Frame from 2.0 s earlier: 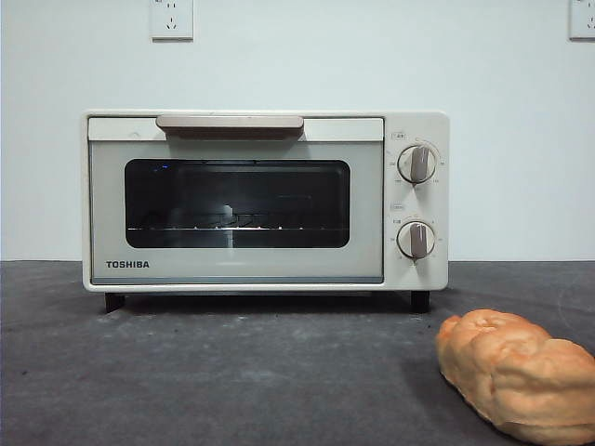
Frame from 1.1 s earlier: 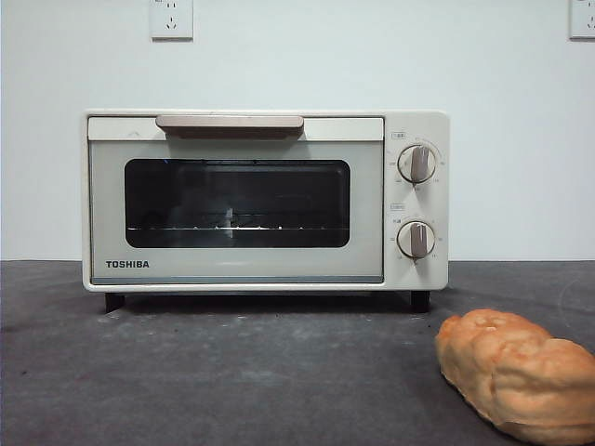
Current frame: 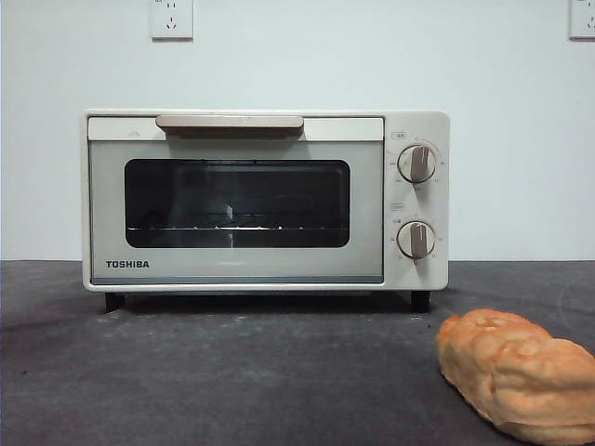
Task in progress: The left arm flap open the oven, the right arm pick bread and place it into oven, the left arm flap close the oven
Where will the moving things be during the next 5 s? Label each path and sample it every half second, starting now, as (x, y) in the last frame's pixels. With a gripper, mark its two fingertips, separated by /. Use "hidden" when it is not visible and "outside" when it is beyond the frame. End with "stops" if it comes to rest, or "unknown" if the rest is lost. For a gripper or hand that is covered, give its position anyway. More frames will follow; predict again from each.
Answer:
golden bread loaf: (520, 376) (520, 376) (520, 376) (520, 376) (520, 376) (515, 349) (495, 143) (499, 103) (499, 103) (499, 104) (493, 102)
oven door with glass window: (236, 200) (236, 200) (236, 200) (236, 200) (236, 200) (236, 200) (236, 200) (236, 200) (235, 200) (226, 217) (220, 303)
left gripper: outside outside outside outside outside outside (91, 16)/(97, 8) (200, 95)/(206, 89) (224, 124)/(231, 119) (232, 159)/(241, 154) (190, 177)/(203, 172)
right gripper: outside outside (574, 19)/(593, 42) (474, 251)/(567, 272) (446, 374)/(547, 353) (462, 341)/(528, 321) (442, 139)/(505, 121) (445, 100)/(510, 82) (445, 100)/(510, 82) (445, 101)/(510, 82) (439, 98)/(504, 80)

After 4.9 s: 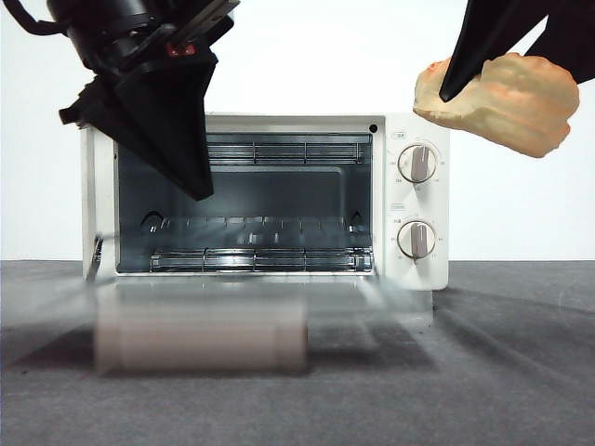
golden bread loaf: (498, 103) (478, 99) (347, 143) (289, 183) (283, 206) (278, 215) stops
left gripper: (198, 199)/(211, 194) (172, 125)/(184, 119) outside outside outside outside outside outside outside outside outside
right gripper: (443, 99)/(509, 81) (427, 94)/(491, 79) (310, 133)/(365, 131) (266, 173)/(310, 177) (262, 198)/(306, 206) (251, 203)/(314, 214) (238, 133)/(315, 158) (287, 43)/(362, 79) (368, 5)/(432, 46) (401, 0)/(459, 23) (407, 0)/(465, 23)

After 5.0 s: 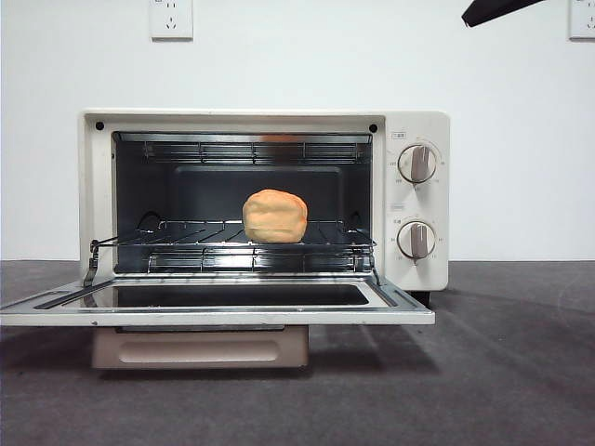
golden bread loaf: (275, 216) (275, 216) (275, 216) (275, 216) (277, 213) (279, 202) (279, 202) (280, 207) stops
oven door with glass window: (220, 305) (220, 305) (220, 305) (220, 305) (220, 295) (224, 243) (231, 208) (236, 200) stops
left gripper: outside outside (9, 283)/(15, 276) (28, 332)/(35, 324) (41, 337)/(50, 327) (65, 289)/(72, 279) (87, 226)/(91, 217) (88, 150)/(91, 141) (63, 74)/(68, 65) outside outside
right gripper: (407, 0)/(465, 22) (414, 0)/(472, 30) (418, 0)/(476, 34) (418, 0)/(476, 34) (418, 0)/(476, 34) (419, 0)/(477, 35) (420, 0)/(477, 35) (418, 0)/(475, 33) (411, 0)/(469, 26) (402, 0)/(460, 16) (390, 0)/(447, 3)

